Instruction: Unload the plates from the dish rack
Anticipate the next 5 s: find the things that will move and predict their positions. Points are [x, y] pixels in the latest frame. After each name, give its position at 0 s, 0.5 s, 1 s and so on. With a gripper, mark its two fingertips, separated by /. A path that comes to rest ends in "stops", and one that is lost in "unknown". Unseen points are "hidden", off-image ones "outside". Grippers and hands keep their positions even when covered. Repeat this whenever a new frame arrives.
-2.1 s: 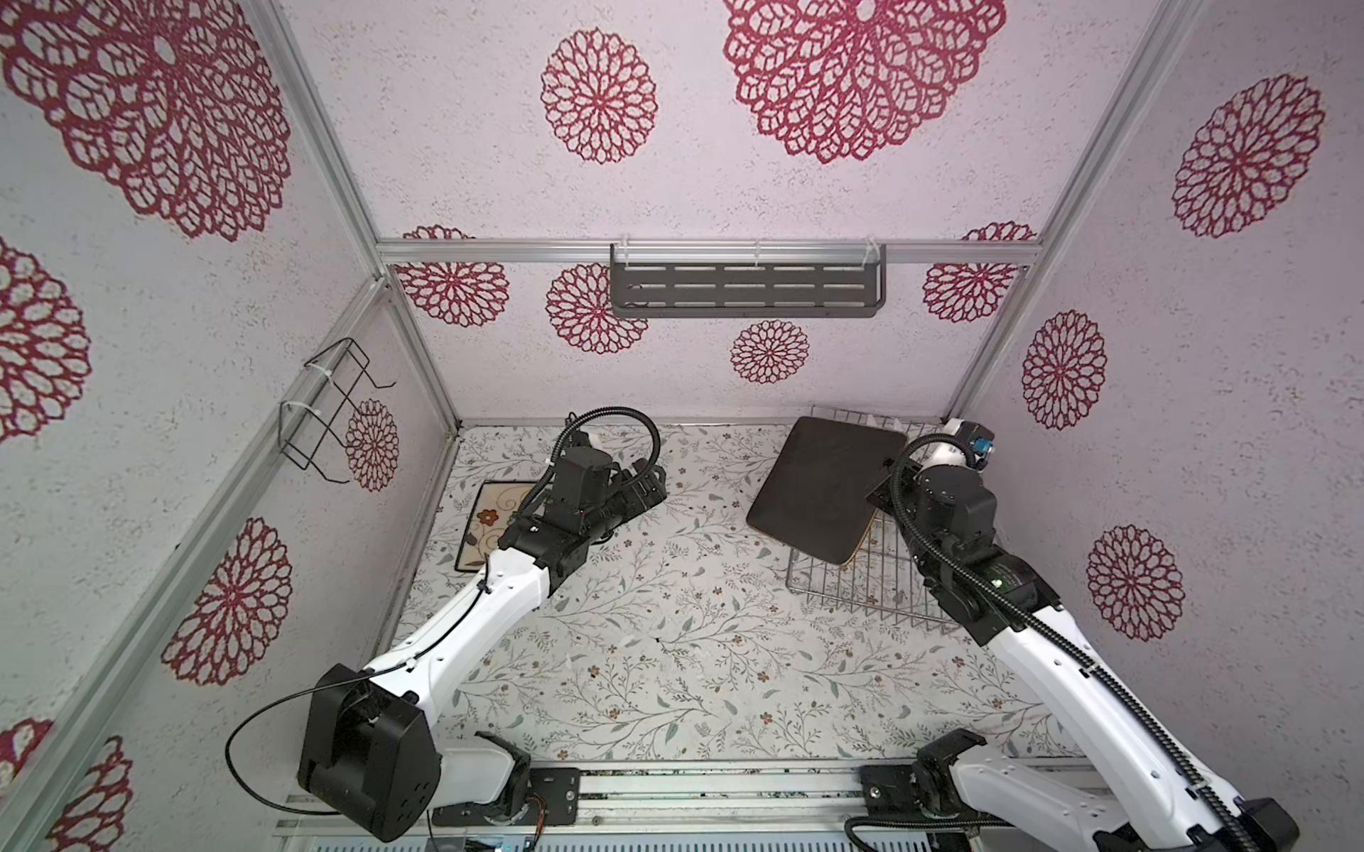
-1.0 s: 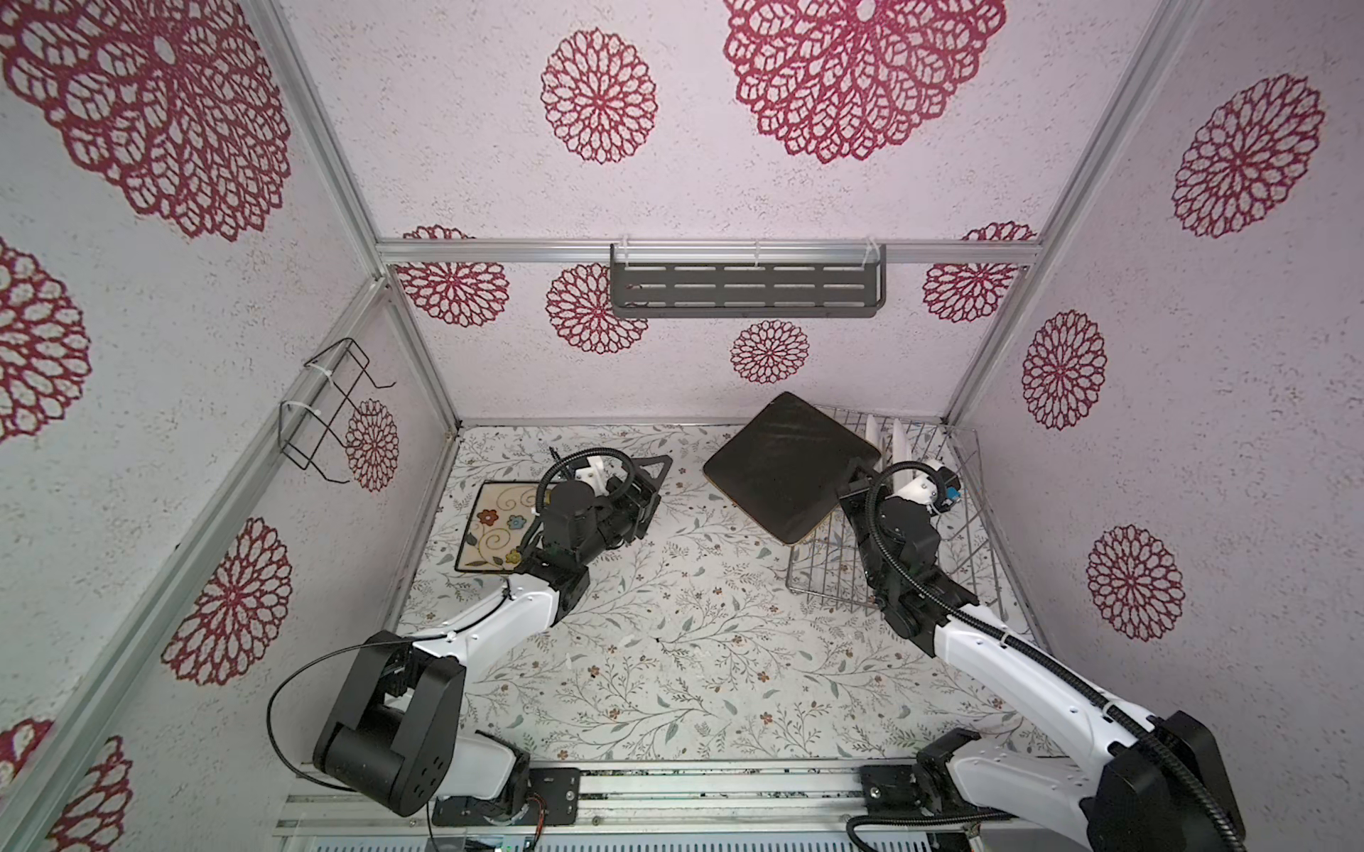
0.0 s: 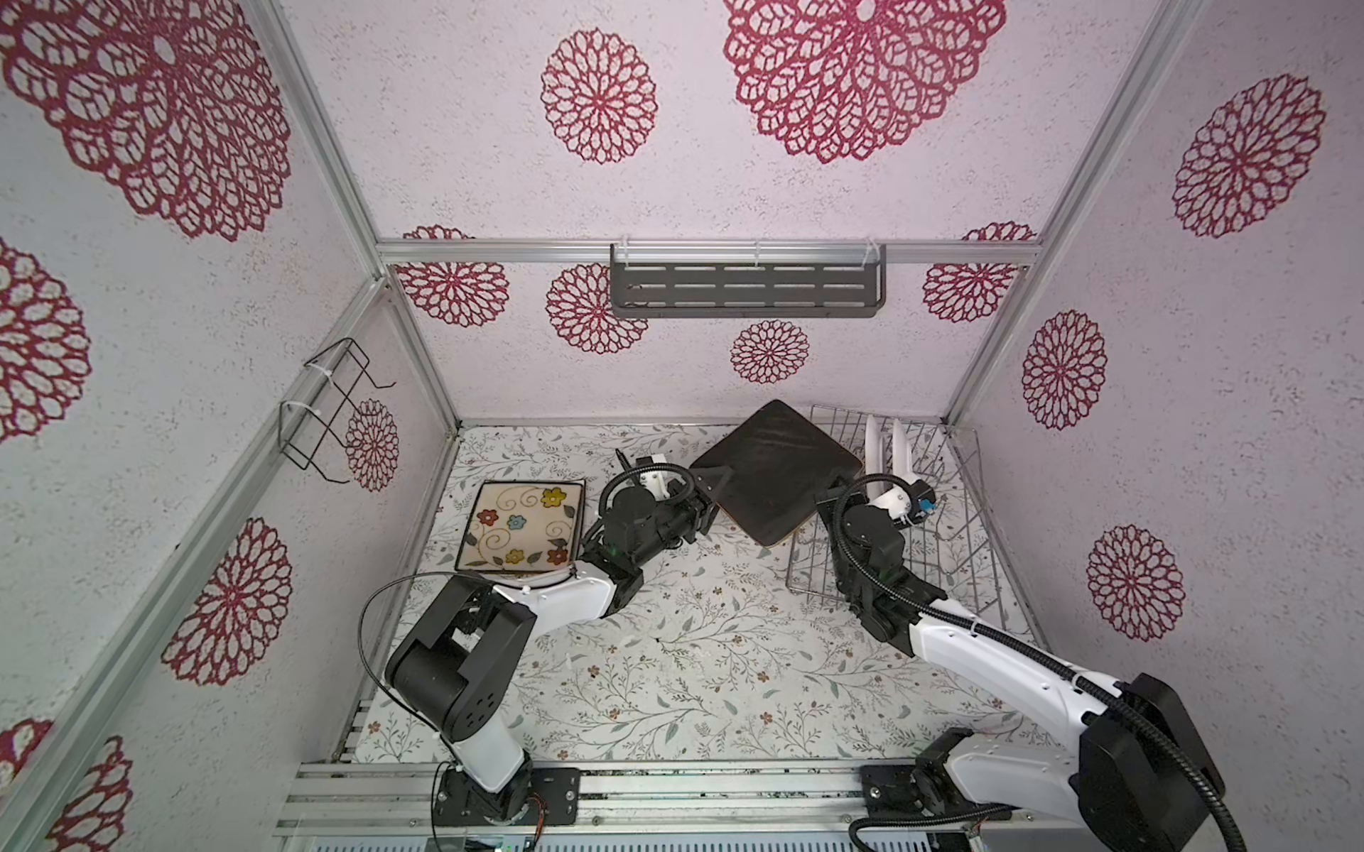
black square plate: [776, 471] [774, 464] [772, 464] [762, 470] [724, 477] [656, 469] [587, 475] [542, 499] [517, 515] [513, 528] [510, 537]
robot's left gripper: [724, 491]/[730, 470] [730, 485]/[733, 474] [730, 481]/[730, 477] [719, 482]/[721, 478] [691, 491]/[693, 487] [620, 491]/[620, 487] [559, 504]/[560, 499] [517, 533]/[517, 528] [491, 548]/[491, 543] [491, 563]/[491, 558] [490, 569]/[489, 564]
robot's right gripper: [836, 469]/[837, 473] [832, 465]/[834, 470] [835, 458]/[838, 470] [872, 448]/[874, 476] [876, 448]/[885, 479] [826, 448]/[854, 473] [778, 469]/[810, 487] [762, 481]/[795, 498] [746, 489]/[779, 504] [738, 491]/[771, 505] [734, 490]/[767, 505]

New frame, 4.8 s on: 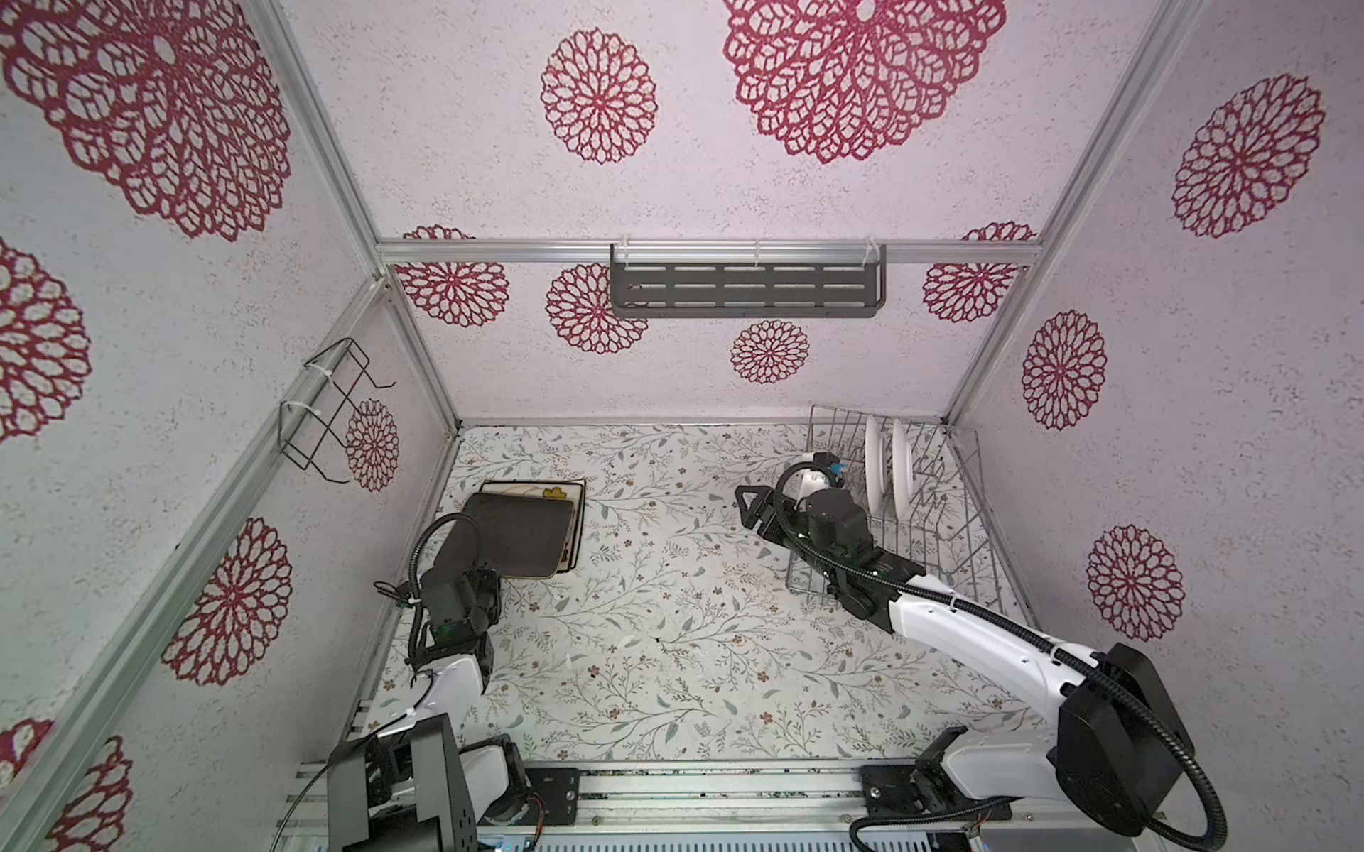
robot's left gripper: [487, 566]/[487, 561] [491, 570]/[491, 565] [493, 568]/[493, 563] [491, 566]/[490, 555] [490, 570]/[488, 540] [489, 568]/[487, 527] [495, 571]/[494, 524] [499, 570]/[500, 521] [503, 569]/[506, 520] [500, 562]/[507, 513] [504, 543]/[521, 498]

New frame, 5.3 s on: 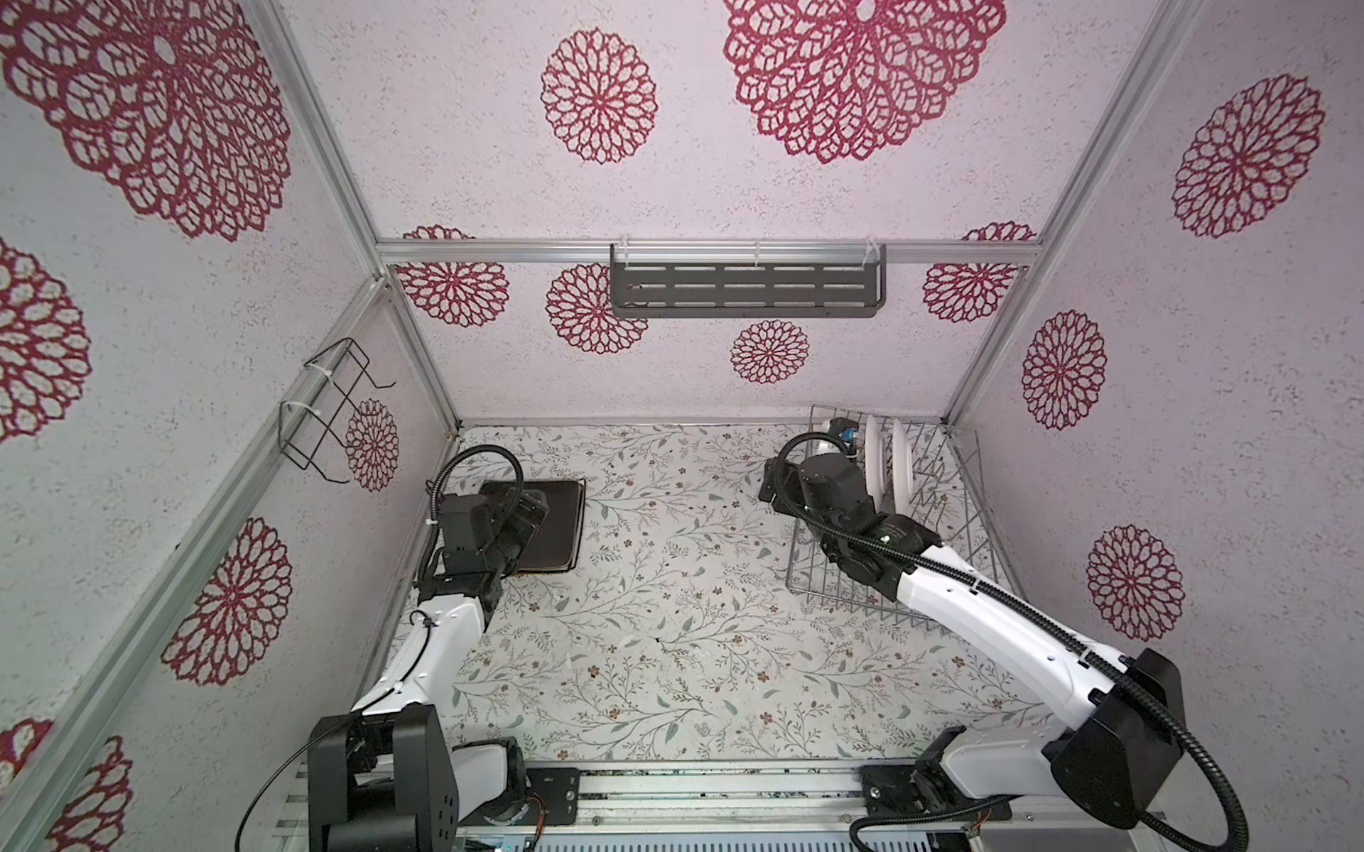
robot's left gripper: [521, 536]/[542, 494] [551, 533]/[575, 493] [558, 532]/[582, 492] [560, 533]/[584, 494] [565, 532]/[589, 493] [571, 527]/[596, 488] [578, 530]/[604, 491] stops
robot's right gripper: [766, 465]/[816, 480] [852, 466]/[910, 475] [875, 473]/[924, 477] [882, 473]/[924, 475] [885, 471]/[923, 472] [891, 472]/[921, 473] [891, 469]/[916, 469] [894, 472]/[914, 472] [898, 473]/[913, 473] [903, 471]/[913, 471] [910, 470]/[916, 470]

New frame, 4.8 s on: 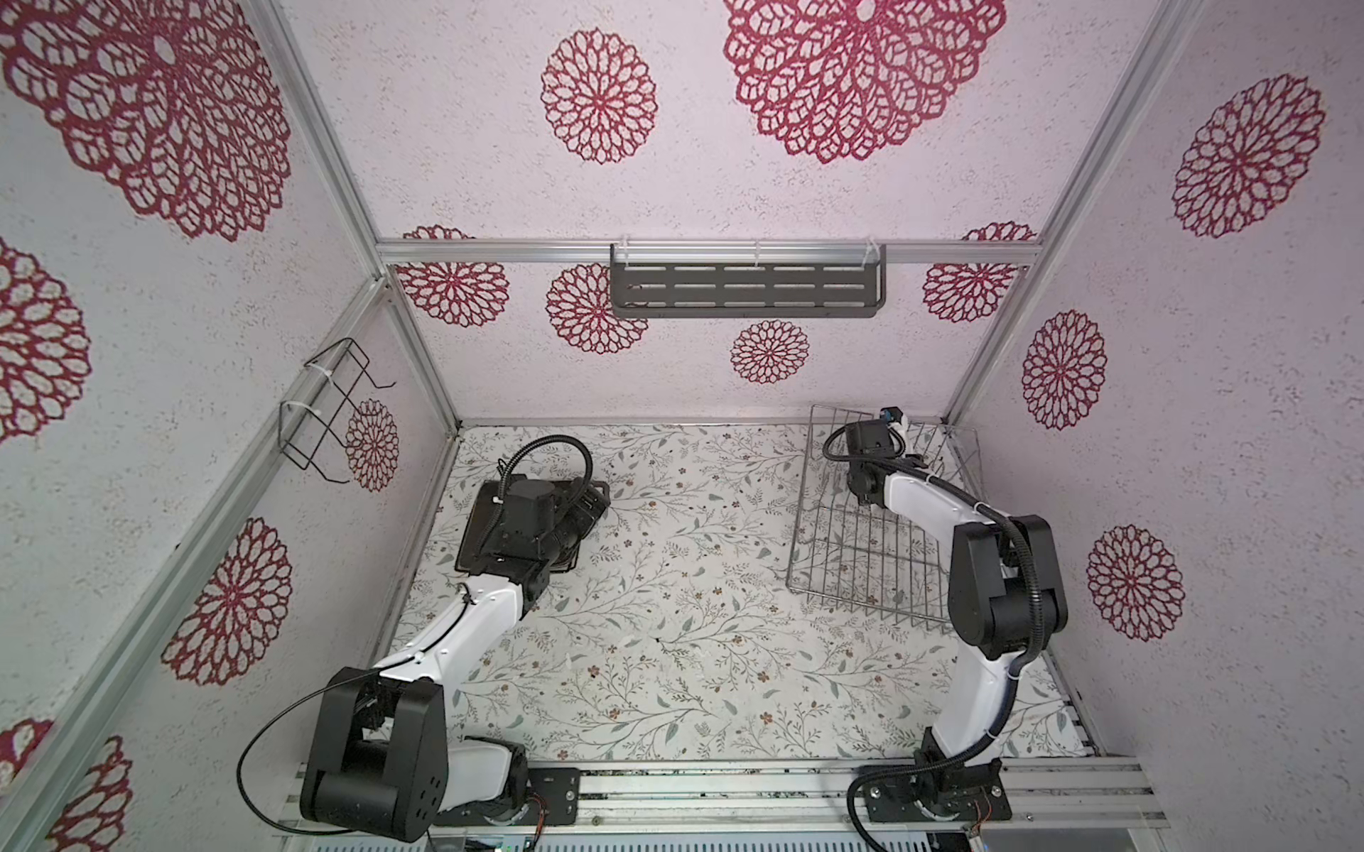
round plate with green rim: [901, 469] [899, 469] [897, 466] [901, 458] [914, 443] [915, 427] [842, 449] [769, 467] [755, 470] [747, 476] [743, 482]
robot's left gripper: [582, 524]/[608, 486] [582, 521]/[608, 484] [585, 518]/[610, 480] [589, 518]/[613, 480] [604, 514]/[630, 478] [627, 498]/[654, 463] [644, 496]/[672, 463] [653, 498]/[682, 466] [661, 496]/[690, 464] [677, 490]/[702, 466] [690, 492]/[704, 479]
robot's right gripper: [909, 471]/[916, 471] [910, 466]/[916, 466] [912, 460]/[917, 459] [916, 448]/[922, 448] [929, 436]/[936, 436] [943, 441]/[951, 443] [855, 472]/[859, 475] [784, 490]/[786, 493] [763, 497]/[764, 501] [761, 504]/[761, 508] [756, 509]/[756, 513]

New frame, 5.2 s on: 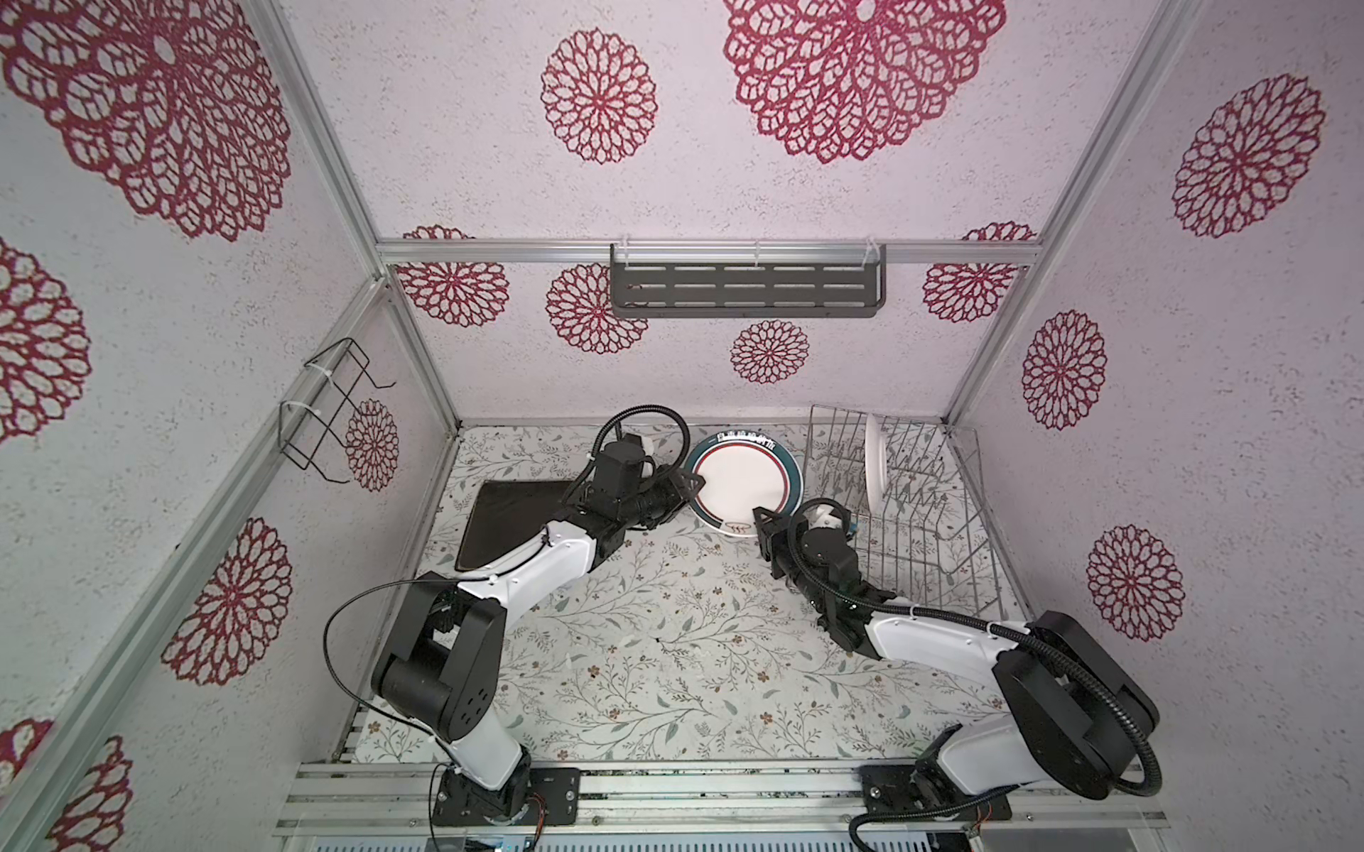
round plate with green rim: [742, 484] [742, 478] [722, 475] [704, 489] [687, 504] [674, 522] stops
robot's left gripper: [694, 490]/[705, 481] [698, 484]/[700, 482] [681, 486]/[683, 483] [659, 488]/[661, 485] [648, 511]/[650, 509] [637, 529]/[639, 526] [636, 532]/[638, 530] [632, 538]/[639, 530] [626, 543]/[639, 529] [607, 540]/[630, 521] [601, 508]/[631, 491]
robot's right gripper: [755, 510]/[756, 515] [755, 505]/[756, 510] [758, 492]/[762, 517] [758, 495]/[766, 522] [765, 500]/[783, 524] [756, 507]/[777, 529] [755, 509]/[777, 530] [756, 513]/[780, 534] [757, 514]/[781, 535] [772, 515]/[802, 535] [849, 495]/[895, 511]

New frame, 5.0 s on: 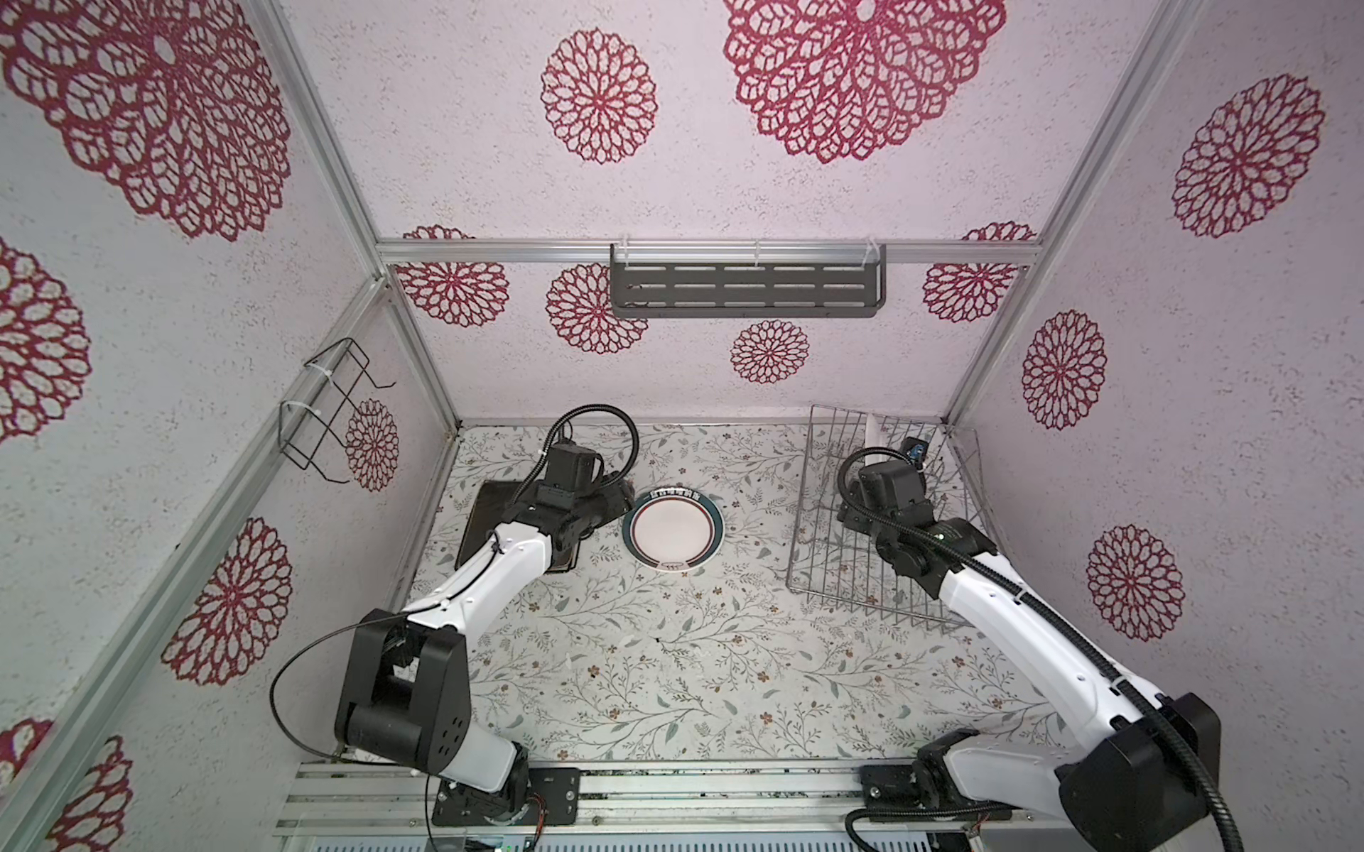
robot's right gripper: [851, 494]/[898, 509] [850, 472]/[896, 473] [859, 464]/[891, 464] [870, 462]/[894, 463] [874, 468]/[891, 469] [877, 467]/[889, 467] [878, 467]/[888, 467] [881, 467]/[888, 467] [884, 467]/[890, 467] [884, 465]/[889, 465] [888, 454]/[894, 454]

